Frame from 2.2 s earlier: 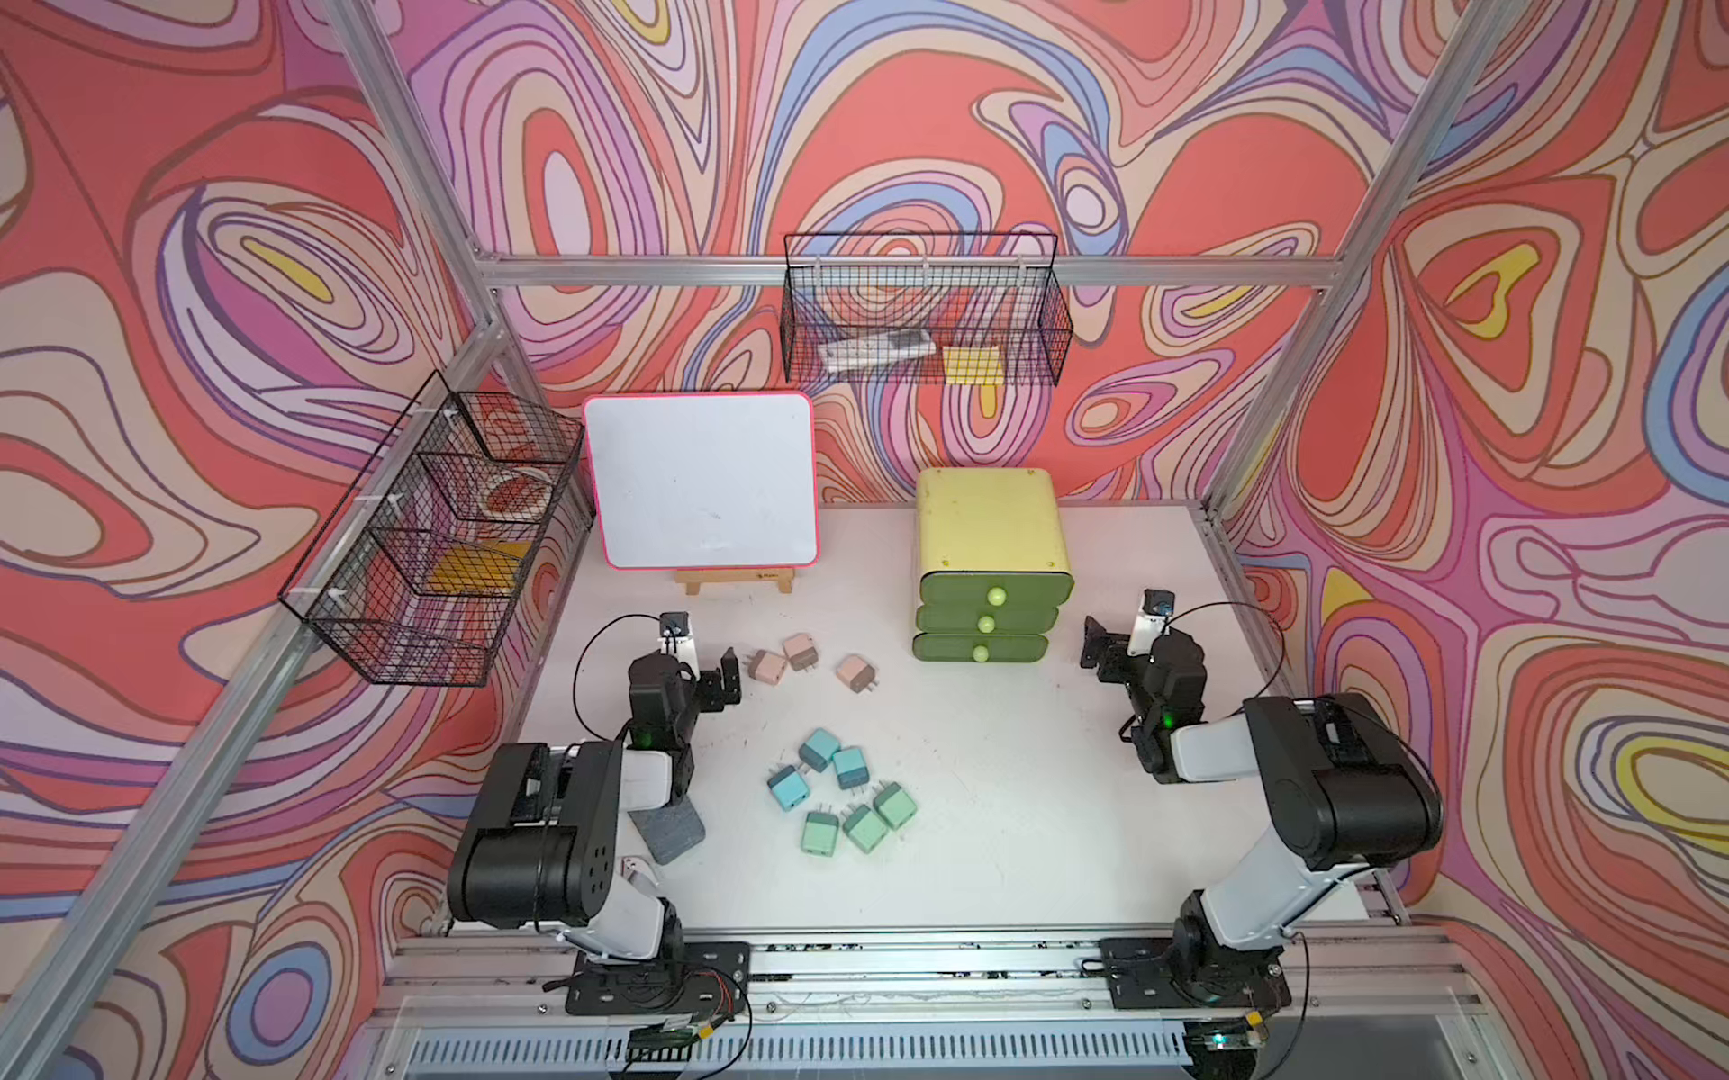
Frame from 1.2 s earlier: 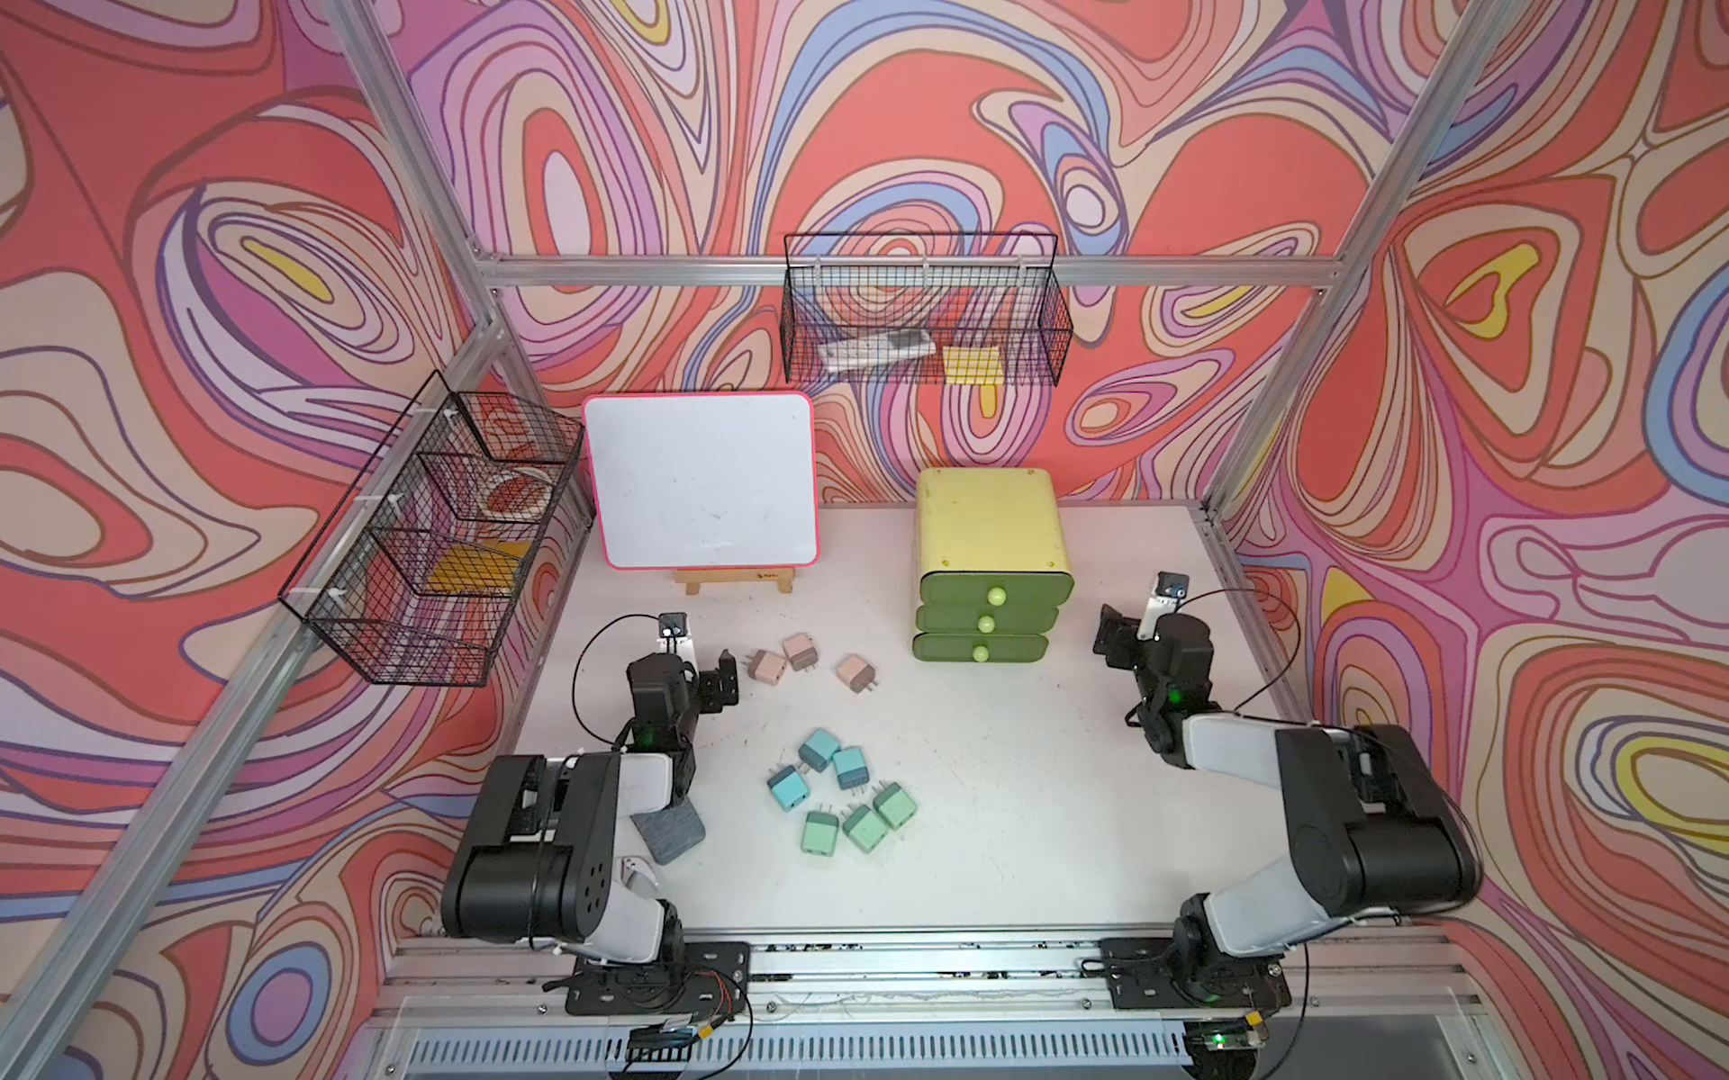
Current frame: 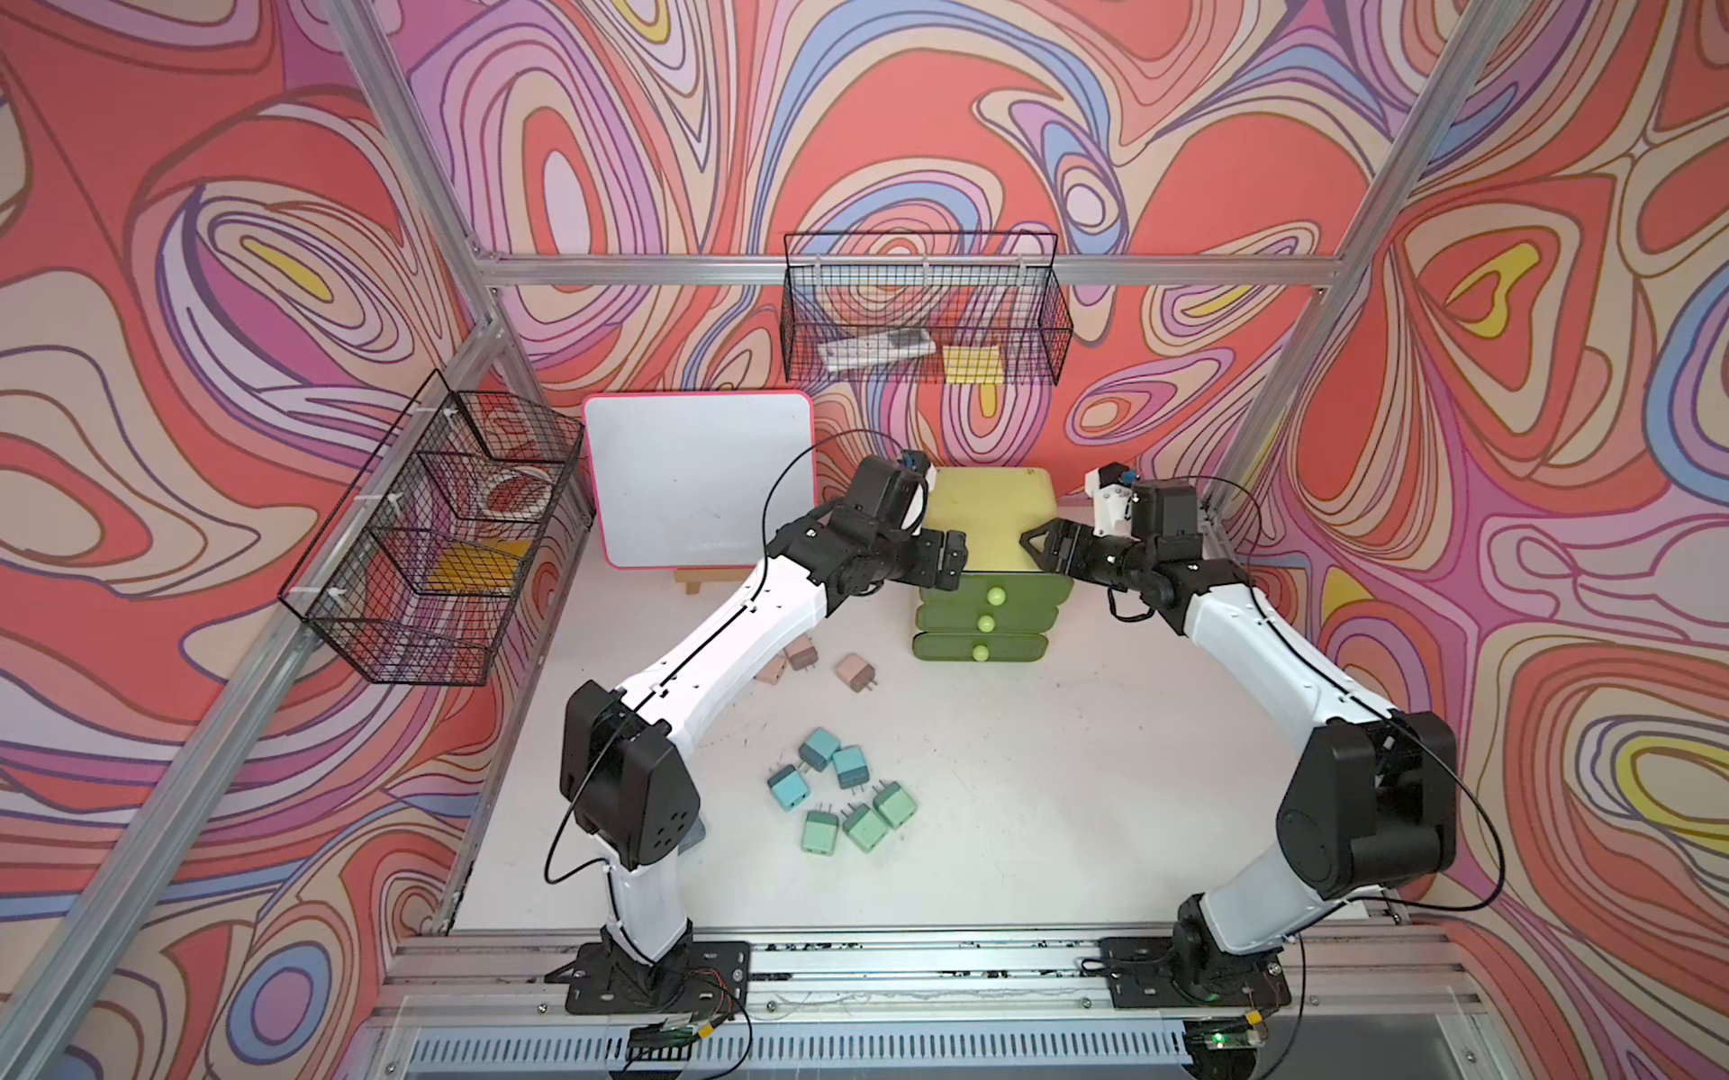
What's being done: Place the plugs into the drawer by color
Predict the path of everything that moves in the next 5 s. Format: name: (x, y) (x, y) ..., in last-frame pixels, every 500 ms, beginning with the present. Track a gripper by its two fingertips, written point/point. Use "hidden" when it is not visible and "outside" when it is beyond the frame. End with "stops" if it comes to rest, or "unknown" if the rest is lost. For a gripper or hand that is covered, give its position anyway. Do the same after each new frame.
yellow-green drawer cabinet: (989, 559) (966, 551) (946, 545) (935, 542) (927, 540) (933, 541) (948, 543) stops
green drawer with knob: (991, 545) (969, 538) (949, 531) (940, 527) (933, 524) (939, 524) (954, 524) stops
green drawer with knob: (983, 575) (962, 568) (944, 561) (934, 557) (927, 553) (933, 554) (948, 556) stops
left gripper: (962, 537)/(956, 580) (947, 539)/(949, 579) (930, 535)/(939, 573) (907, 512)/(920, 550) (893, 498)/(909, 536) (915, 519)/(933, 555) (936, 528)/(951, 563) (906, 497)/(928, 532) stops
right gripper: (1040, 562)/(1024, 537) (1018, 551)/(1000, 525) (1002, 547)/(984, 519) (1016, 569)/(1000, 535) (1023, 584)/(1009, 547) (1015, 575)/(998, 542) (1028, 574)/(1012, 543) (1012, 581)/(993, 554) (1002, 582)/(984, 558) stops

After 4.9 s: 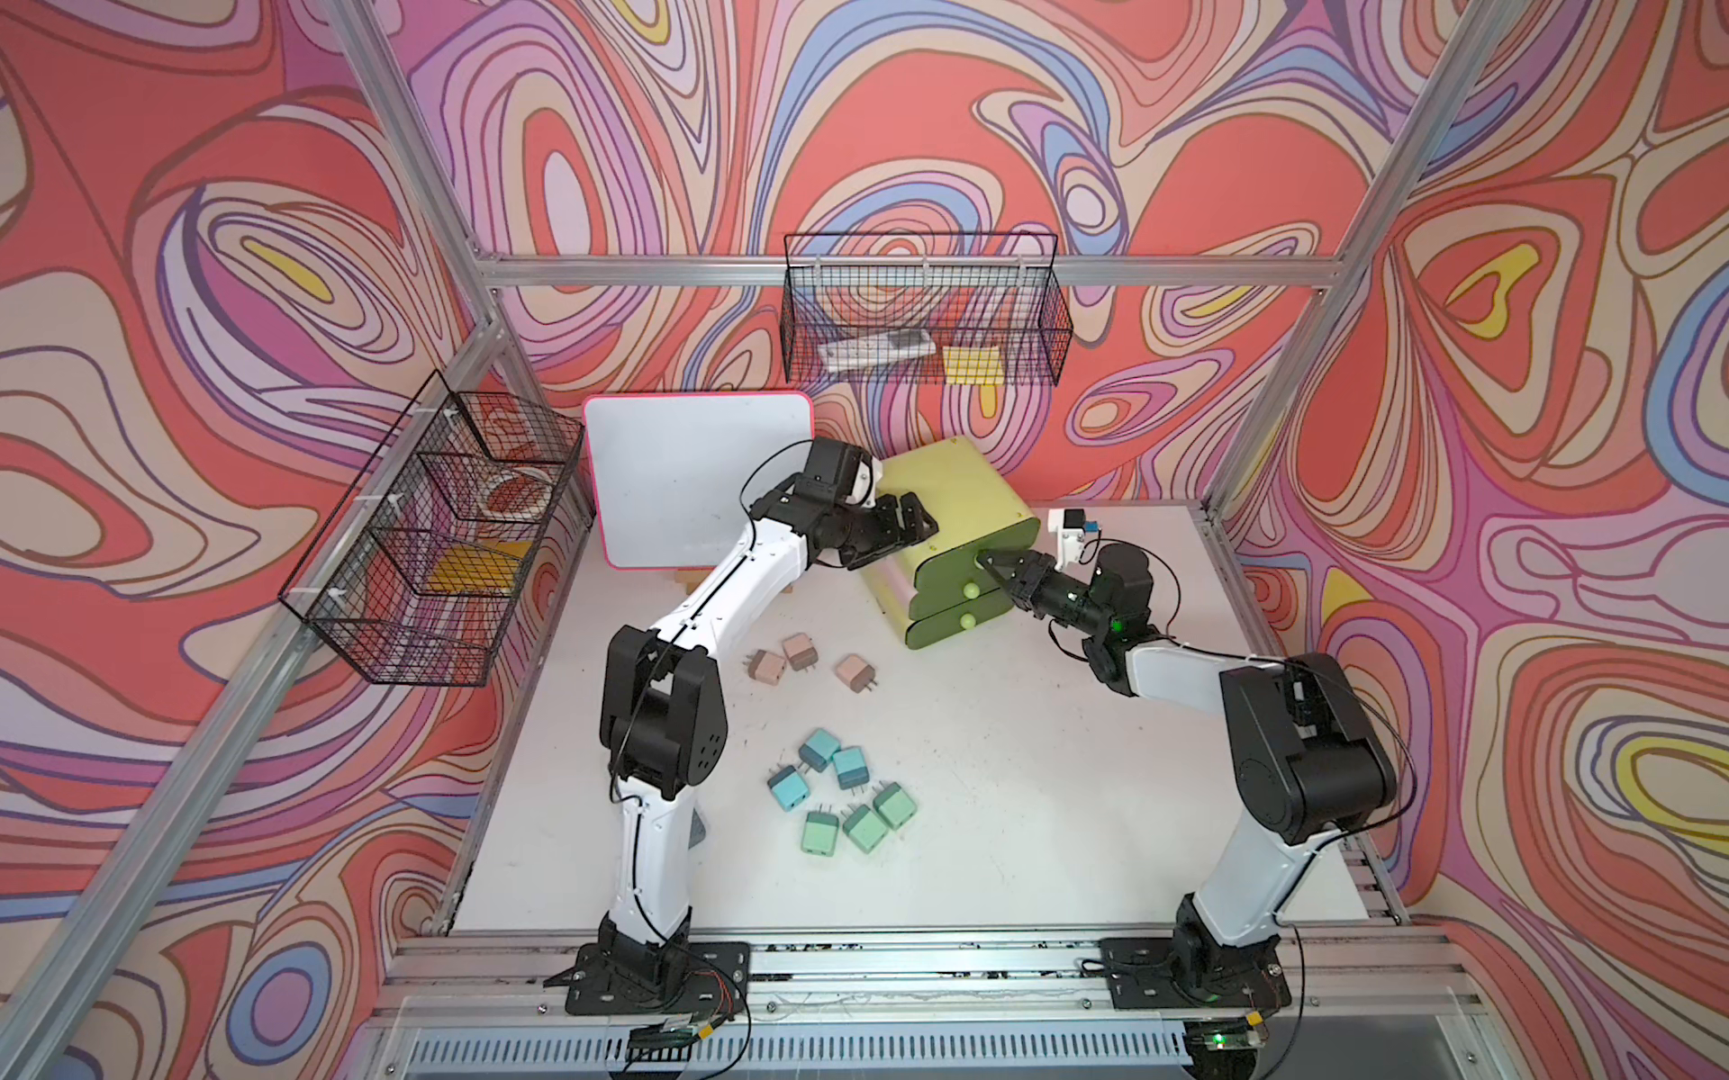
green drawer with knob: (956, 524) (973, 546) (989, 567) stops
left gripper: (913, 494)/(937, 529) (917, 491)/(938, 526) (918, 491)/(940, 526) (913, 493)/(932, 529) (896, 499)/(907, 538) (881, 506)/(887, 547) (875, 508)/(883, 551) (875, 508)/(883, 551) (877, 493)/(885, 536) (887, 463)/(896, 507) (904, 466)/(911, 507)
right gripper: (991, 572)/(981, 556) (1004, 590)/(998, 579) (1021, 618)/(1016, 607) (984, 655)/(970, 630) (884, 699)/(866, 669) (848, 699)/(835, 672) (853, 688)/(839, 663) (851, 688)/(838, 667) (857, 671)/(844, 650) (893, 616)/(880, 596) (938, 584)/(926, 563)

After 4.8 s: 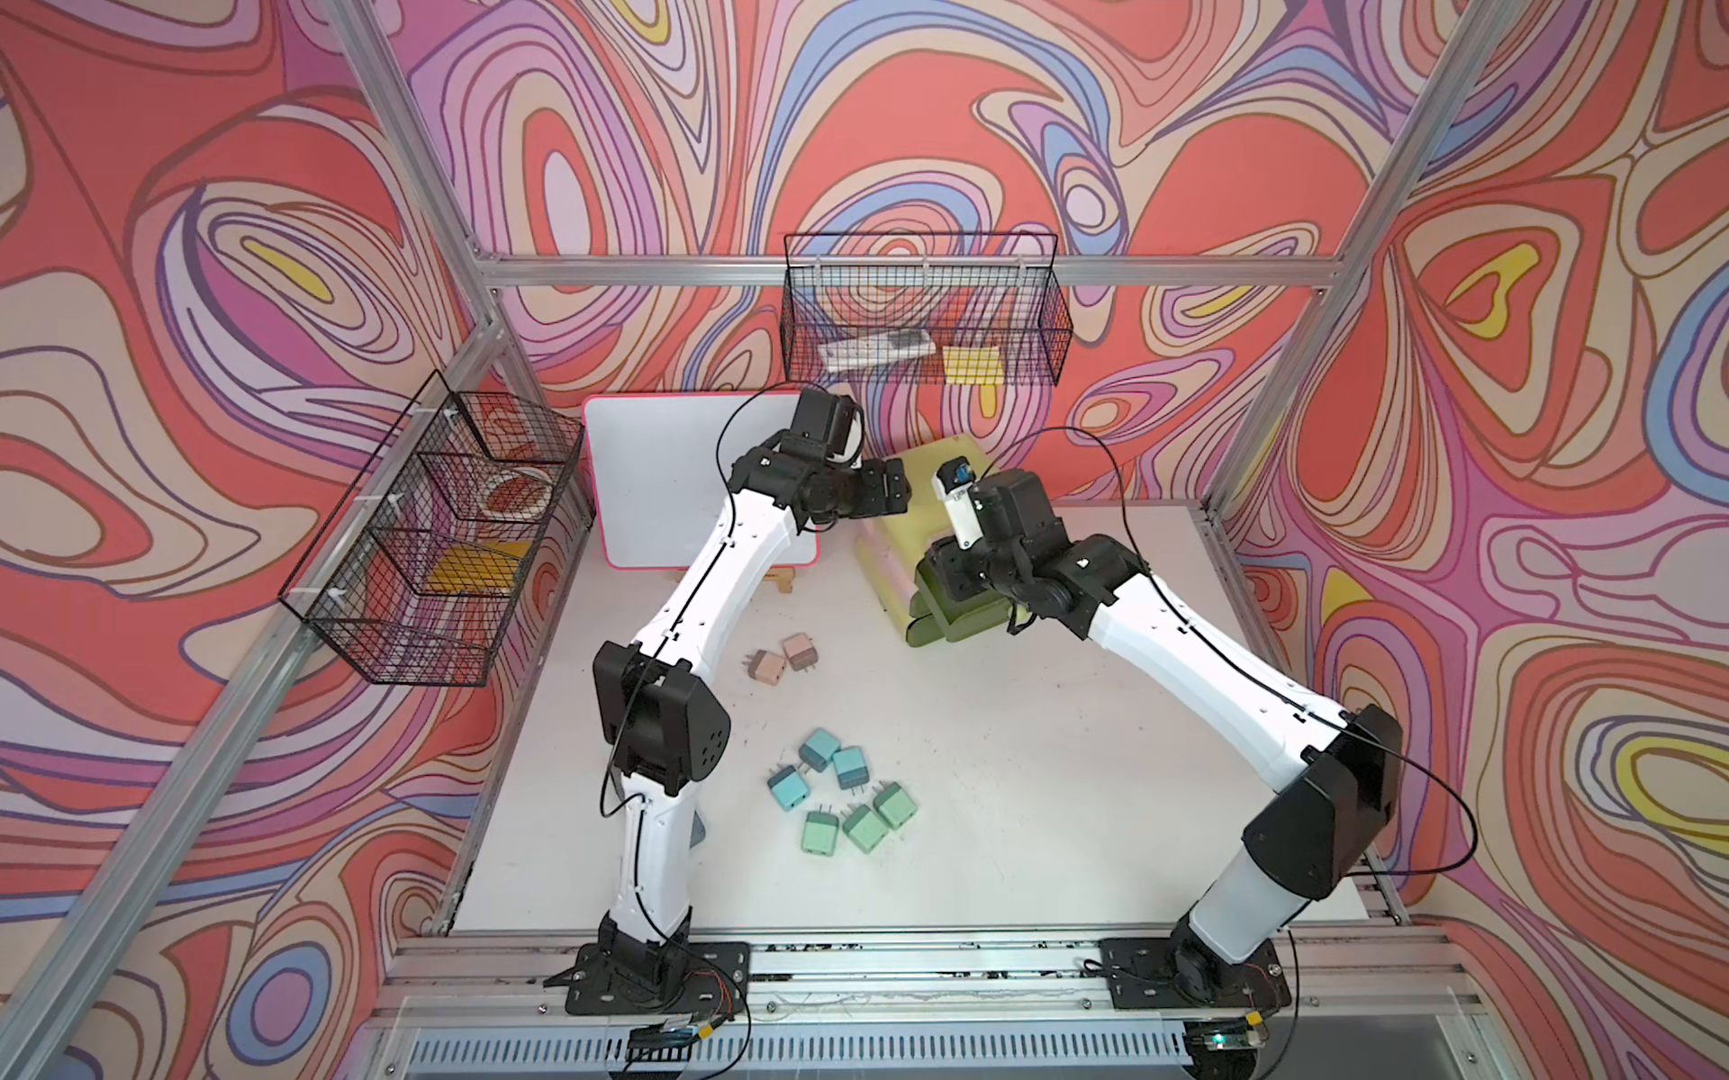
pink plug: (800, 651) (800, 651) (800, 651) (800, 651) (800, 651) (800, 651) (800, 651) hidden hidden hidden (870, 548)
left gripper: (900, 462)/(908, 505) (910, 472)/(916, 510) (910, 472)/(916, 512) (910, 472)/(916, 513) (912, 472)/(920, 513) (904, 465)/(910, 506) (878, 464)/(884, 504) (860, 452)/(868, 495) stops
right gripper: (935, 583)/(924, 562) (943, 586)/(929, 564) (947, 596)/(935, 572) (954, 607)/(940, 580) (948, 602)/(930, 571) (890, 618)/(871, 588) (831, 665)/(816, 635) (803, 671)/(790, 643) (795, 670)/(783, 647) (806, 672)/(795, 650) (857, 592)/(844, 572)

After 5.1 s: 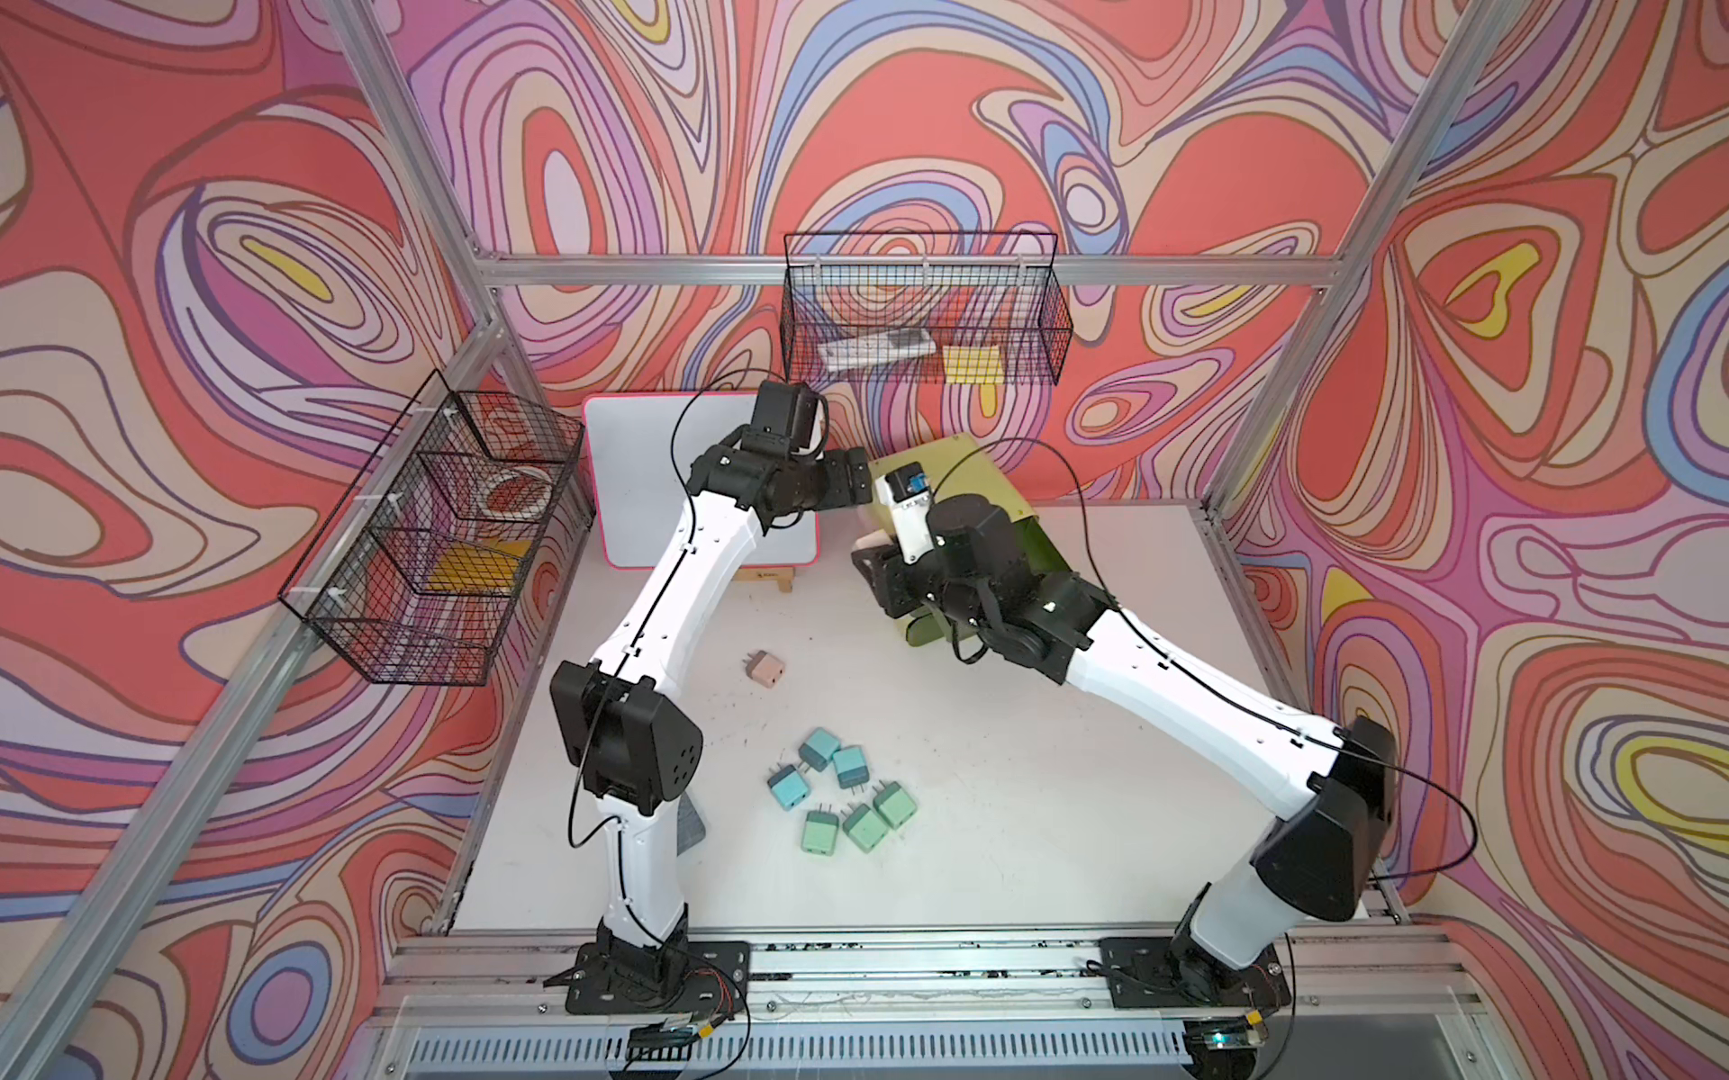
pink plug: (870, 548) hidden hidden hidden hidden (1000, 586) (1000, 586) (1000, 586) (1000, 586) hidden (1000, 586)
pink plug: (765, 667) (765, 667) (765, 667) (765, 667) (765, 667) (765, 667) (765, 667) (765, 667) (789, 640) (917, 579) hidden
left gripper: (864, 451)/(873, 494) (905, 459)/(911, 499) (908, 470)/(913, 508) (908, 470)/(913, 510) (907, 470)/(912, 510) (895, 470)/(900, 508) (883, 463)/(888, 503) (881, 462)/(886, 502) (881, 462)/(886, 502) (897, 456)/(900, 497) (909, 466)/(913, 505)
right gripper: (870, 570)/(856, 551) (980, 581)/(970, 559) (991, 594)/(980, 572) (991, 596)/(978, 569) (977, 593)/(963, 566) (834, 700)/(815, 676) (782, 696)/(767, 672) (766, 687)/(757, 667) (791, 661)/(781, 642) (919, 600)/(909, 580) (1003, 582)/(994, 559)

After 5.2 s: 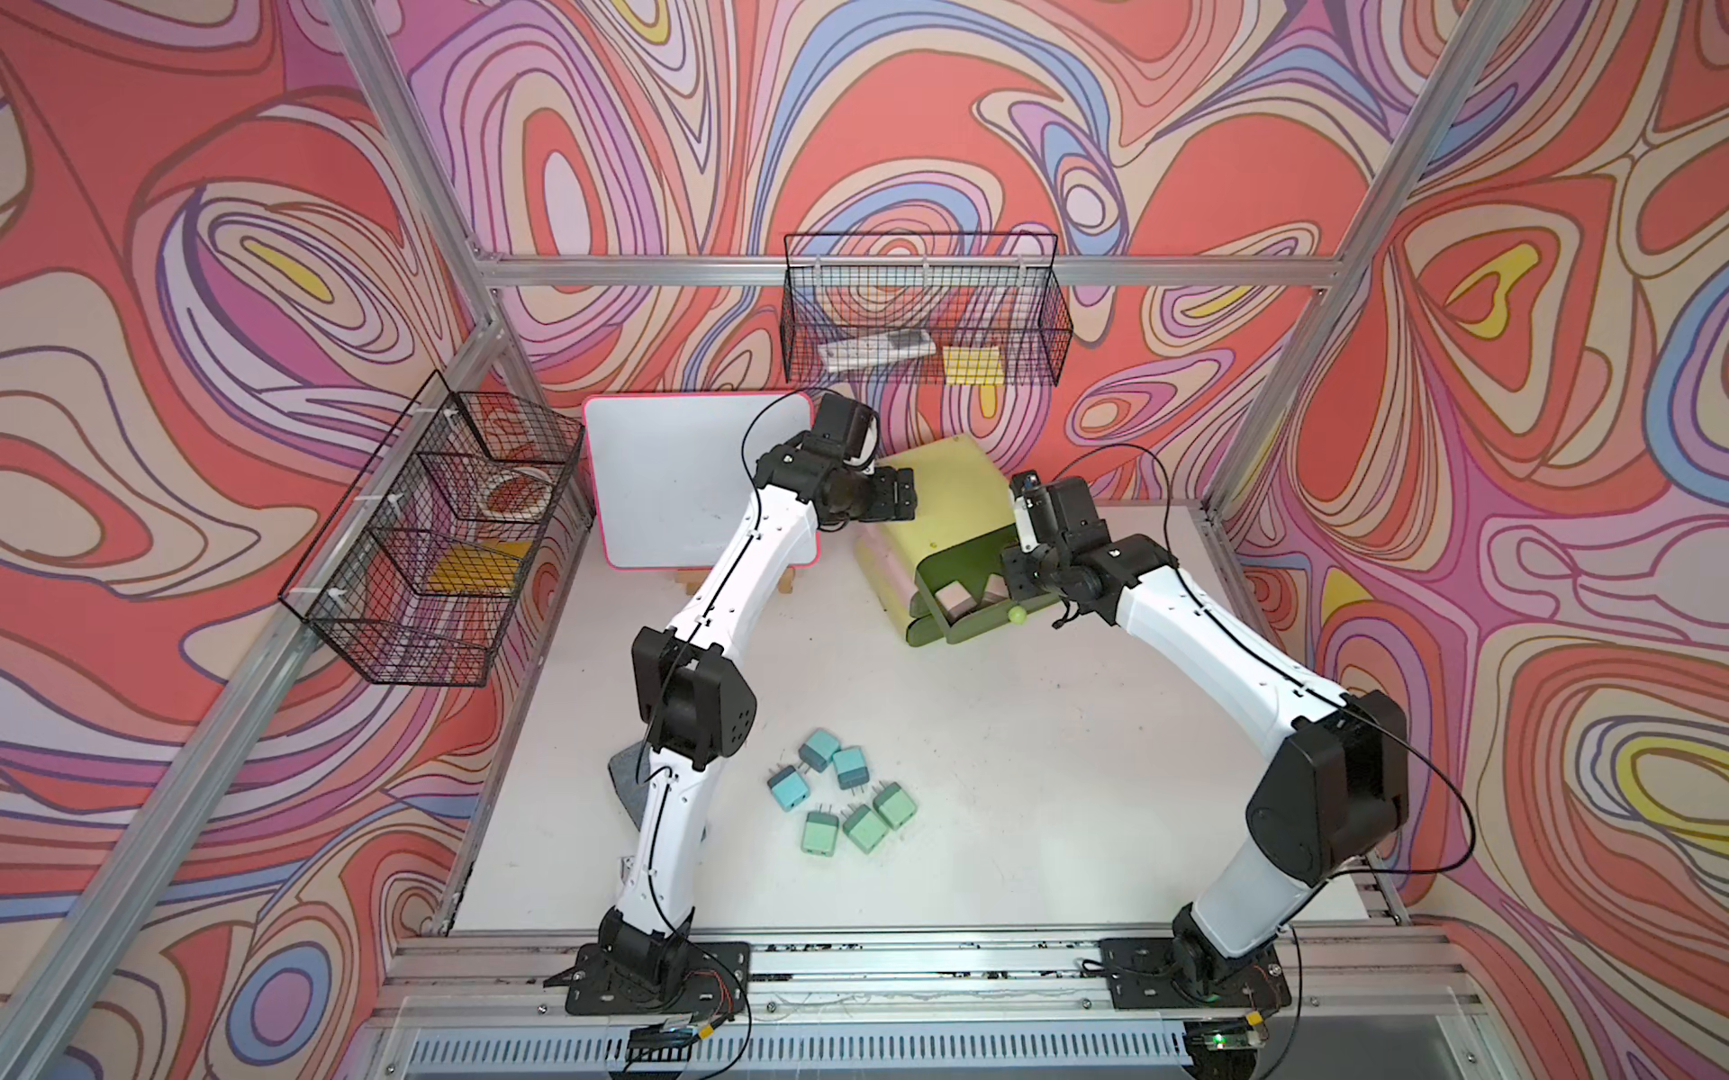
green drawer with knob: (989, 567) (989, 569) (989, 570) (989, 570) (987, 567) (981, 558) (970, 544) (955, 525) stops
right gripper: (1016, 586)/(1008, 562) (1016, 579)/(1006, 552) (1025, 594)/(1015, 564) (1041, 647)/(1029, 618) (1015, 664)/(999, 637) (1003, 646)/(988, 619) (986, 621)/(973, 594) (966, 591)/(952, 564) (962, 589)/(949, 562) (975, 605)/(963, 578) (984, 615)/(974, 589)

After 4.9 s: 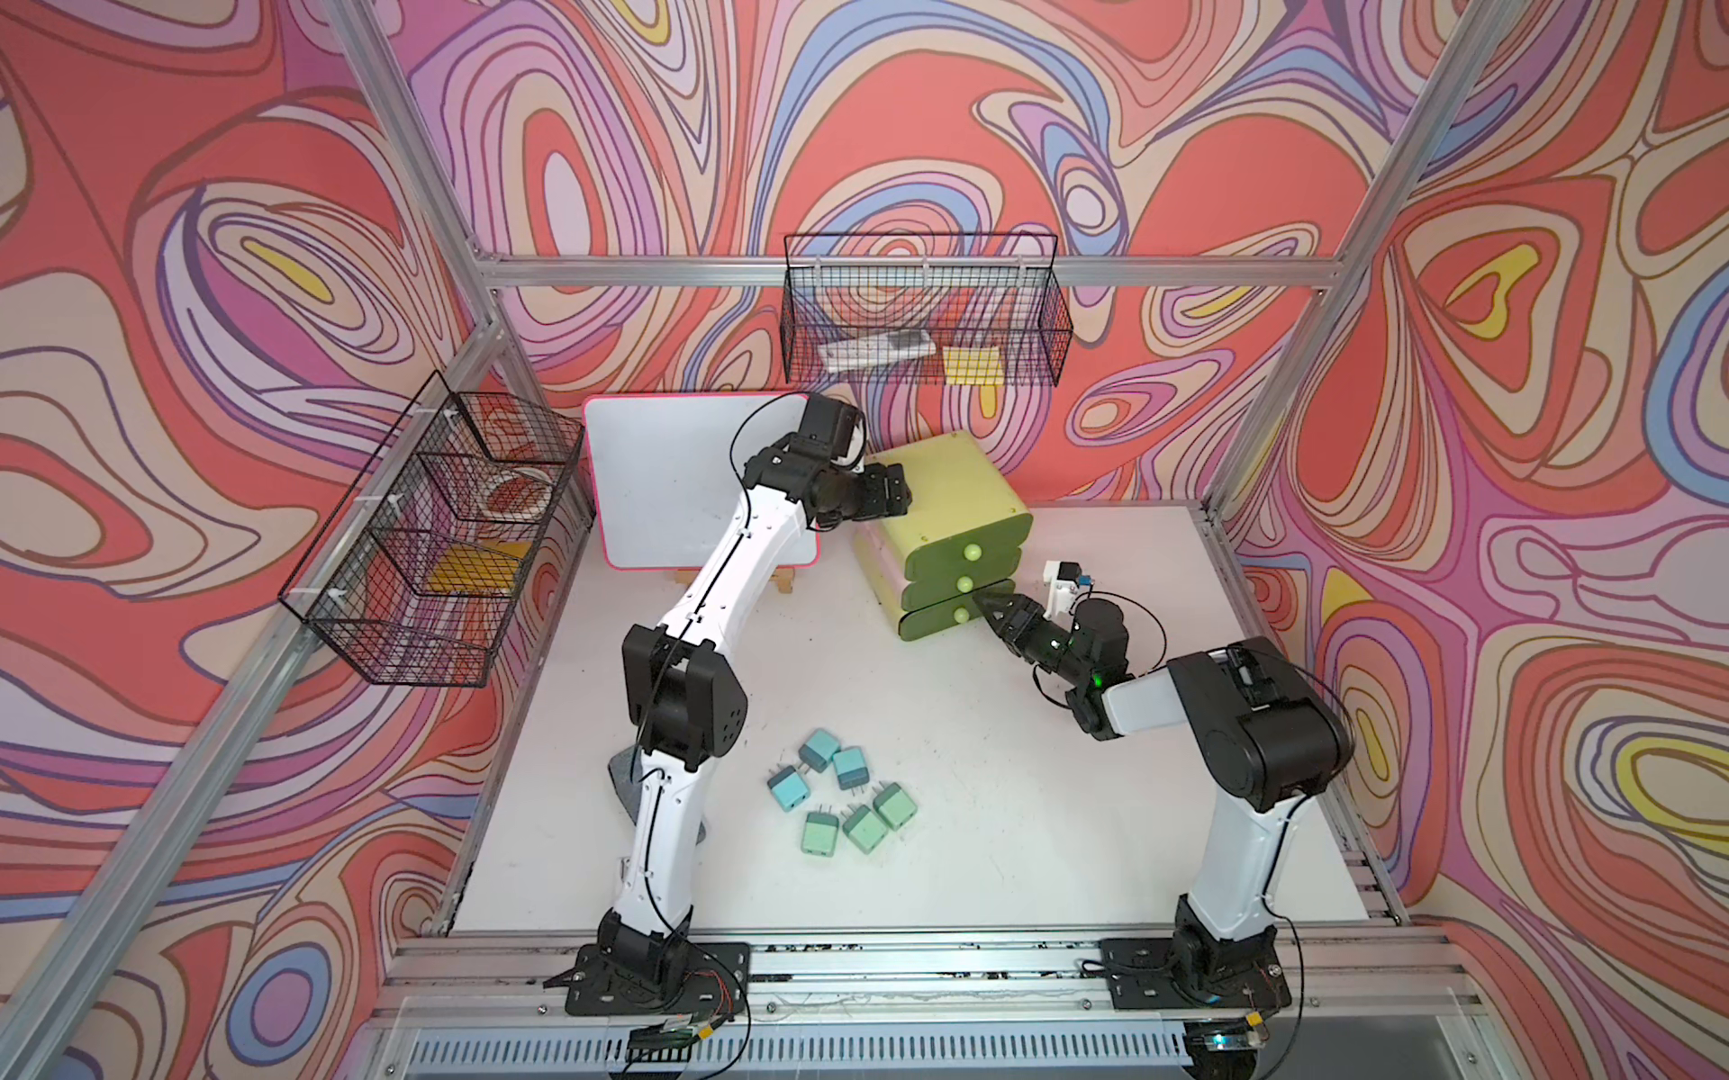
green drawer with knob: (943, 548) (943, 548) (943, 548) (943, 548) (948, 557) (953, 566) (967, 589) stops
right gripper: (986, 618)/(975, 591) (975, 599)/(967, 578) (970, 591)/(964, 575) (967, 586)/(962, 575) (975, 595)/(970, 584) (983, 604)/(977, 593) (994, 632)/(989, 618) (999, 645)/(992, 630) (1004, 654)/(996, 634) (998, 660)/(990, 638) (951, 651)/(942, 627)

